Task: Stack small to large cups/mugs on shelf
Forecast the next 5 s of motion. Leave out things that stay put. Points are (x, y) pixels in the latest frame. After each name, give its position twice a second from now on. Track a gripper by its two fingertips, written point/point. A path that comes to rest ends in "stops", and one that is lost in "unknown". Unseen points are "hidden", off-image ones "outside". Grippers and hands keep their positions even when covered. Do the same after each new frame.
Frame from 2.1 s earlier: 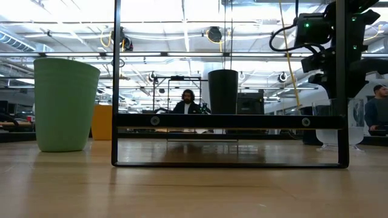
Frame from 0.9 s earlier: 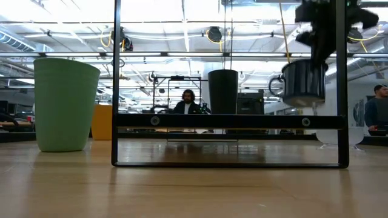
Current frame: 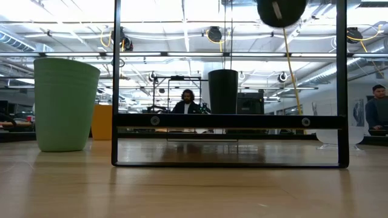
dark blue enamel mug: (283, 4) hidden hidden hidden hidden hidden hidden hidden hidden (199, 7) (191, 28)
robot's left gripper: outside outside outside outside outside outside outside outside outside outside (165, 2)/outside

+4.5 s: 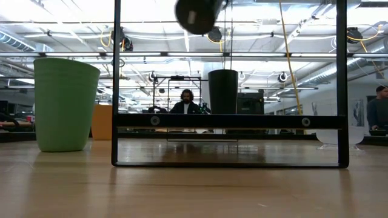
dark blue enamel mug: (199, 7) (191, 28) (182, 50) (181, 66) (187, 83) (190, 98) (191, 100) (190, 101) stops
tall black cup: (223, 97) (223, 97) (223, 97) (223, 97) (225, 97) (235, 97) stops
robot's left gripper: outside (165, 2)/outside (169, 37)/(171, 34) (170, 55)/(172, 53) (176, 75)/(179, 73) (182, 85)/(185, 83) (181, 90)/(184, 88) (183, 95)/(186, 93) (184, 96)/(187, 94) (184, 97)/(189, 94) (187, 95)/(192, 91)

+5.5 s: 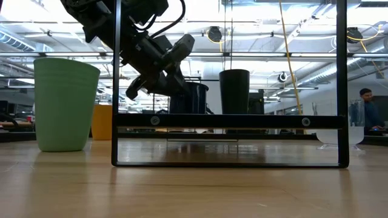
robot's left gripper: (187, 95)/(192, 91) (185, 97)/(197, 88) (181, 101)/(199, 86) (183, 78)/(200, 56) (176, 19)/outside outside outside outside outside outside outside

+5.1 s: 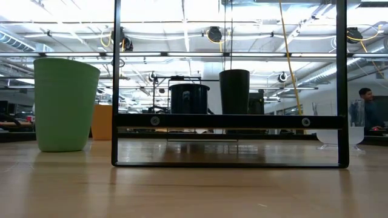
light teal mug: hidden hidden hidden hidden hidden hidden hidden hidden (384, 28) (345, 20) (301, 21)
robot's right gripper: outside outside outside outside outside outside outside outside (384, 26)/(384, 26) (321, 16)/(321, 16) (283, 25)/(283, 25)

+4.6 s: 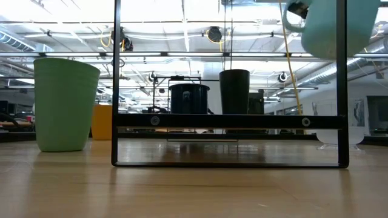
light teal mug: (337, 18) (292, 22) (261, 13) (242, 5) (237, 1) (232, 1) (228, 1) (227, 0) (224, 1) (206, 3) (197, 2)
robot's right gripper: (316, 20)/(316, 20) (277, 25)/(277, 25) (251, 20)/(251, 20) outside outside outside outside outside outside outside outside

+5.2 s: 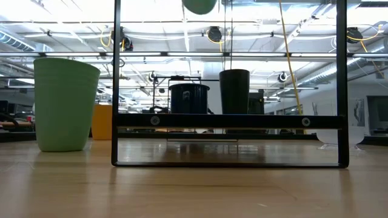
light teal mug: (200, 1) (214, 3) (216, 18) (219, 32) (222, 48) (227, 58) (229, 63) (231, 59) (234, 57) (237, 56) (239, 56)
robot's left gripper: outside outside outside outside (232, 12)/(232, 11) (237, 26)/(237, 25) (239, 26)/(239, 25) (239, 19)/(239, 18) (240, 18)/(240, 17) (240, 14)/(240, 13) (240, 17)/(240, 13)
robot's right gripper: outside outside outside outside outside outside/(273, 0) (277, 17)/(272, 22) (258, 21)/(250, 27) (257, 25)/(250, 30) (260, 41)/(253, 45) (265, 46)/(264, 46)

